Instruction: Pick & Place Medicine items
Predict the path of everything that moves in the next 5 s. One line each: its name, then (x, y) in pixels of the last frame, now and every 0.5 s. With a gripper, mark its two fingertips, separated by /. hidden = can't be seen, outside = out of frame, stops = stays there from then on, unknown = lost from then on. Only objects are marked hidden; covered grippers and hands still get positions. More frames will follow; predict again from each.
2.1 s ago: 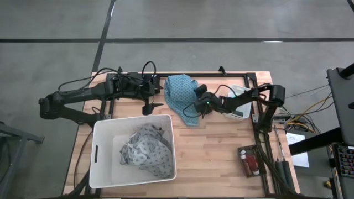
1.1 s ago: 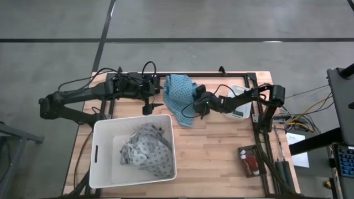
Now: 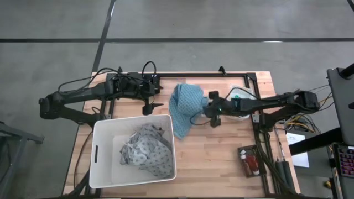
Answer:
blue patterned hospital gown: (186, 107) (184, 117) (184, 115) (184, 115) (185, 115) stops
robot's right gripper: (203, 108)/(203, 108) (202, 119)/(202, 119) (202, 120)/(202, 120) (202, 121)/(202, 116) (200, 115)/(203, 107) (194, 109)/(199, 101) (192, 107)/(197, 99) (194, 105)/(198, 96) (193, 110)/(196, 103) (192, 113)/(195, 106) (192, 111)/(195, 106)

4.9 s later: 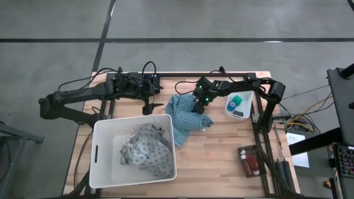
blue patterned hospital gown: (186, 117) (186, 118) (186, 119) (186, 116) (185, 107) (185, 102) (188, 104) (195, 110) (194, 121) (192, 133) (183, 139)
robot's right gripper: (192, 112)/(196, 105) (192, 111)/(194, 107) (192, 111)/(192, 110) (191, 109)/(191, 109) (193, 98)/(193, 98) (198, 98)/(198, 97) (200, 103)/(200, 103) (206, 110)/(206, 110) (205, 113)/(206, 113) (206, 127)/(206, 127) (191, 133)/(191, 133)

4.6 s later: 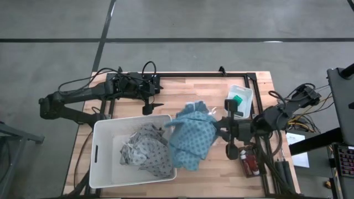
blue patterned hospital gown: (192, 135) (180, 140) (169, 146) (162, 149) (162, 149) (162, 149) (161, 148) (161, 149) (159, 151) stops
robot's right gripper: (205, 130)/(205, 129) (186, 132)/(185, 132) (156, 134)/(156, 134) (136, 142)/(136, 142) (139, 148)/(139, 147) (140, 146)/(140, 145) (139, 143)/(139, 143) (138, 143)/(137, 140) (139, 144)/(136, 134) (136, 137)/(133, 124) (156, 136)/(153, 122)

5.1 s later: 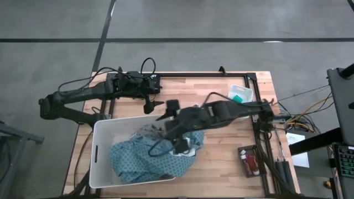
blue patterned hospital gown: (158, 152) (158, 152) (158, 152) (158, 152) (158, 152) (158, 152) (158, 152) (157, 152) (157, 151) (154, 150) (150, 148)
robot's right gripper: (160, 136)/(157, 120) (187, 133)/(188, 118) (194, 141)/(197, 126) (204, 142)/(206, 128) (204, 146)/(207, 133) (196, 154)/(198, 141) (182, 154)/(185, 141) (181, 150)/(184, 140) (180, 145)/(180, 145) (184, 136)/(184, 136) (177, 125)/(177, 125)

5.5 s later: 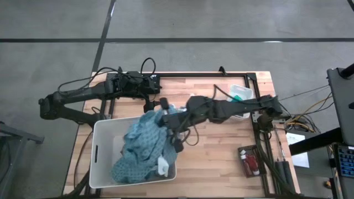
robot's left gripper: (162, 88)/(164, 102) (162, 88)/(164, 102) (162, 88)/(164, 102) (162, 88)/(164, 102) (162, 88)/(164, 102) (162, 88)/(164, 102) (160, 87)/(164, 99) (158, 90)/(164, 96) stops
robot's right gripper: (150, 132)/(150, 132) (131, 151)/(131, 151) (132, 153)/(132, 153) (140, 143)/(140, 143) (149, 138)/(149, 138) (145, 139)/(145, 135) (145, 140)/(145, 130) (147, 137)/(147, 124) (157, 127)/(158, 113) (171, 133)/(172, 119) (186, 131)/(186, 118)

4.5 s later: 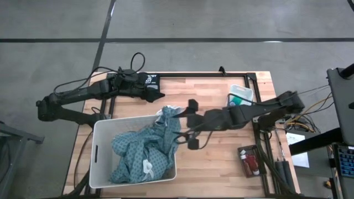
robot's right gripper: (172, 132)/(173, 118) (187, 131)/(187, 119) (181, 133)/(182, 122) (170, 132)/(171, 120) (154, 142)/(153, 130) (149, 147)/(147, 134) (151, 147)/(149, 136) (152, 148)/(151, 136) (148, 145)/(147, 131) (151, 136)/(150, 122) (161, 134)/(160, 119)

